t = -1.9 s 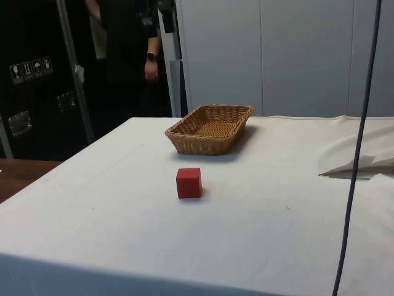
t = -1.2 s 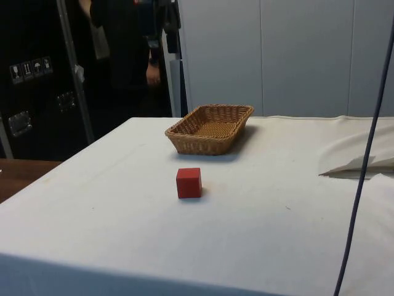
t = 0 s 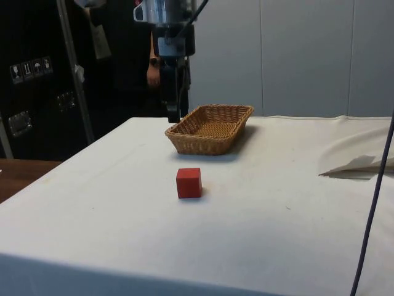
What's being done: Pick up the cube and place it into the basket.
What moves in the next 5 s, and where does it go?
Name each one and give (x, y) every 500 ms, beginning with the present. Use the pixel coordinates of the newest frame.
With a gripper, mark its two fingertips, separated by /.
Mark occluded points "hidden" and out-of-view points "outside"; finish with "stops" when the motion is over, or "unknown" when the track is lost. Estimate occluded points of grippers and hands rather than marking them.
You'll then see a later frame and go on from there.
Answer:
red cube: (189, 183) (189, 183) (189, 183) (189, 183) (189, 183) (189, 183) (189, 181) (186, 173) (178, 157) (171, 139) (172, 124)
robot gripper: (174, 121)/(183, 112) (177, 147)/(186, 132) (183, 165)/(191, 148) (186, 171)/(193, 155) (187, 182)/(193, 165) (186, 190)/(192, 174) (187, 189)/(190, 176) (184, 182)/(188, 169) (176, 165)/(181, 153) (168, 147)/(174, 137) (169, 131)/(176, 123)

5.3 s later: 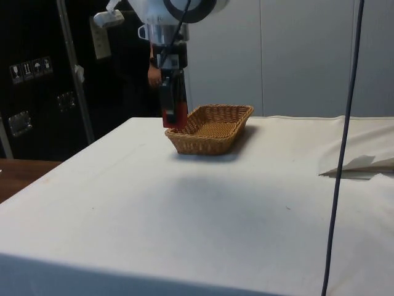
red cube: (175, 115) (182, 106) (189, 100) (196, 95) (203, 99) (208, 108) (212, 118) (213, 122) stops
robot gripper: (172, 122)/(178, 114) (179, 113)/(185, 105) (187, 107)/(192, 100) (194, 102)/(199, 95) (200, 105)/(205, 99) (206, 115)/(211, 108) (209, 125)/(214, 118) (210, 129)/(215, 122) (210, 131)/(216, 123) (207, 124)/(214, 114) (202, 108)/(210, 98)

